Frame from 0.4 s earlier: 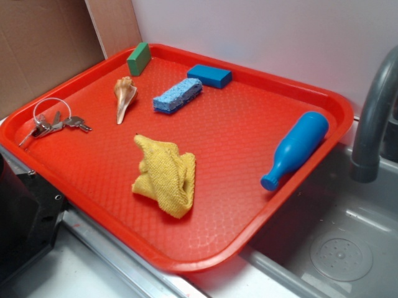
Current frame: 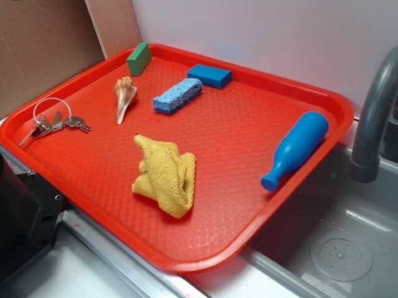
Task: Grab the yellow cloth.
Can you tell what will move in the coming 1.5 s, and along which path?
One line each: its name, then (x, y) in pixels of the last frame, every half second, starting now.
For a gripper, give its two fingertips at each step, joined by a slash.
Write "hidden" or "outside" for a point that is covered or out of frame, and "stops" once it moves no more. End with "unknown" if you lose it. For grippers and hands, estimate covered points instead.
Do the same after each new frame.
robot's right gripper: outside (73, 87)/(116, 86) (131, 164)/(173, 183) (154, 170)/(175, 183)

